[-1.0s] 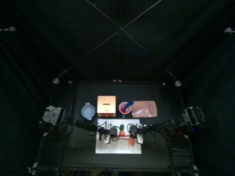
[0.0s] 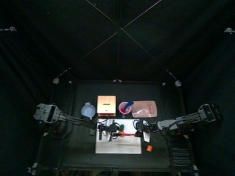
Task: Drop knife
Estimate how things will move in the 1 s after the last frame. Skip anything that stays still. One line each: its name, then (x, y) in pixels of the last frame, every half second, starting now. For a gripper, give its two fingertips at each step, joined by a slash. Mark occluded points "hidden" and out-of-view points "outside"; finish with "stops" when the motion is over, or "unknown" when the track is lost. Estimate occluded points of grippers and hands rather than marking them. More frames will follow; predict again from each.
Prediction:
red toy knife: (131, 135) (135, 139) (143, 141)
orange toy carrot piece: (149, 148) (163, 156) (165, 161)
right gripper: (137, 134)/(137, 136) (143, 139)/(142, 140) (150, 141)/(149, 143)

